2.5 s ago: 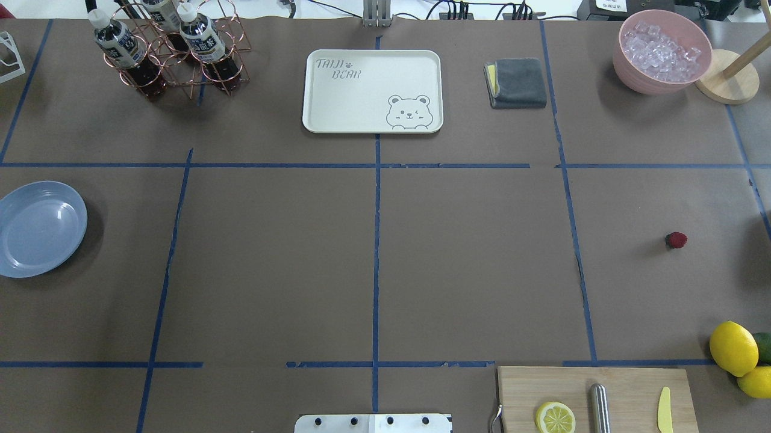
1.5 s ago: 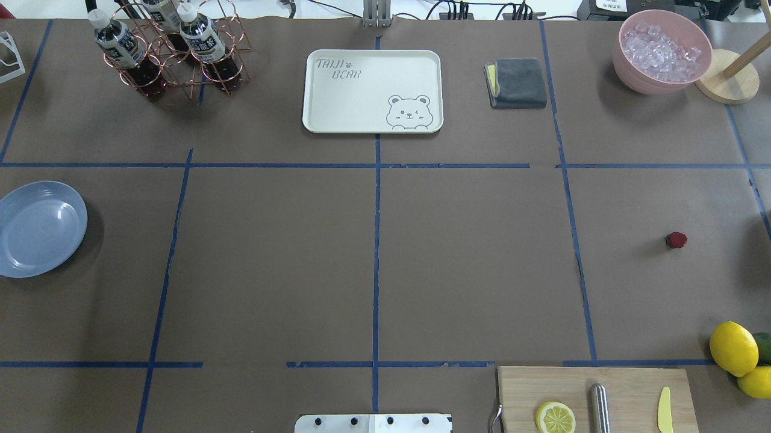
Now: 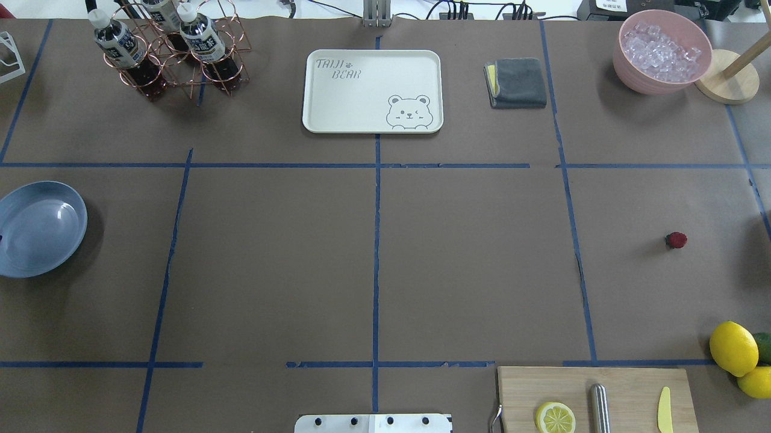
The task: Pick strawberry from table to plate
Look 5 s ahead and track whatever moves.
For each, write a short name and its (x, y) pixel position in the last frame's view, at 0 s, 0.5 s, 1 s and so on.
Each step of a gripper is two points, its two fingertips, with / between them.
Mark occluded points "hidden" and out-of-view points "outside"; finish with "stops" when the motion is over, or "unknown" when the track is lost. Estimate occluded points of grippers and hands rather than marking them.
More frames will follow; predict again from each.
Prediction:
blue plate: (37, 229) (35, 238) (39, 221) (75, 152) (181, 132) (320, 189) (372, 234) (382, 252) stops
robot's left gripper: outside outside outside outside (125, 144)/(128, 143) (273, 214)/(275, 212) (331, 263)/(333, 261) (335, 278)/(336, 277) (319, 281)/(337, 269) (288, 250)/(328, 224) (239, 206)/(287, 182)
robot's right gripper: outside outside outside outside outside outside outside outside outside outside (716, 175)/(760, 173)

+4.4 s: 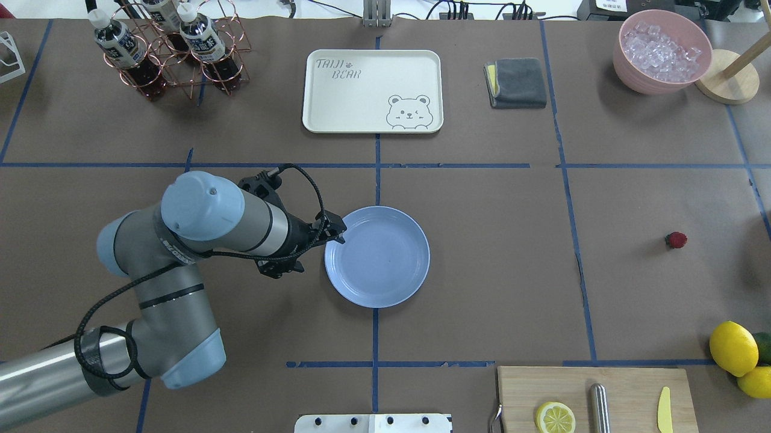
red strawberry: (676, 241) (676, 241) (676, 241) (676, 241) (676, 241) (676, 241) (676, 241) (674, 240) (659, 229) (592, 216) (491, 202)
robot's left gripper: (300, 264)/(336, 239) (257, 224)/(302, 200) (203, 173)/(254, 150) (186, 156)/(238, 135) (186, 155)/(238, 134) (187, 155)/(239, 133) (188, 155)/(240, 133) (188, 155)/(240, 134) (185, 155)/(237, 133) (155, 134)/(209, 117) (82, 110)/(142, 107)
robot's right gripper: outside (743, 167)/outside (682, 199)/(725, 197) (655, 221)/(697, 218) (651, 230)/(691, 227) (655, 235)/(684, 233) (656, 238)/(680, 236) (659, 239)/(678, 238) (652, 232)/(666, 231) (595, 197)/(610, 196) (477, 193)/(493, 194)

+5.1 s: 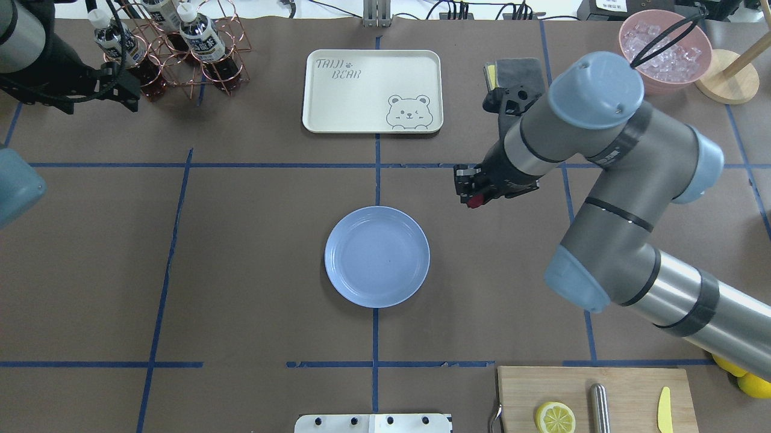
red strawberry: (476, 200) (425, 220) (385, 239) (379, 247) (378, 250) stops
robot's left gripper: (71, 108)/(131, 107) outside/(61, 103) outside/(10, 101) outside/(6, 101) outside/(4, 101) outside/(4, 100) outside outside outside outside outside
robot's right gripper: (465, 198)/(481, 199) (404, 216)/(420, 216) (375, 240)/(391, 239) (370, 250)/(386, 249) (369, 255)/(384, 253) (354, 253)/(389, 250) (376, 208)/(427, 207) (510, 157)/(564, 152) (660, 124)/(710, 116) outside outside

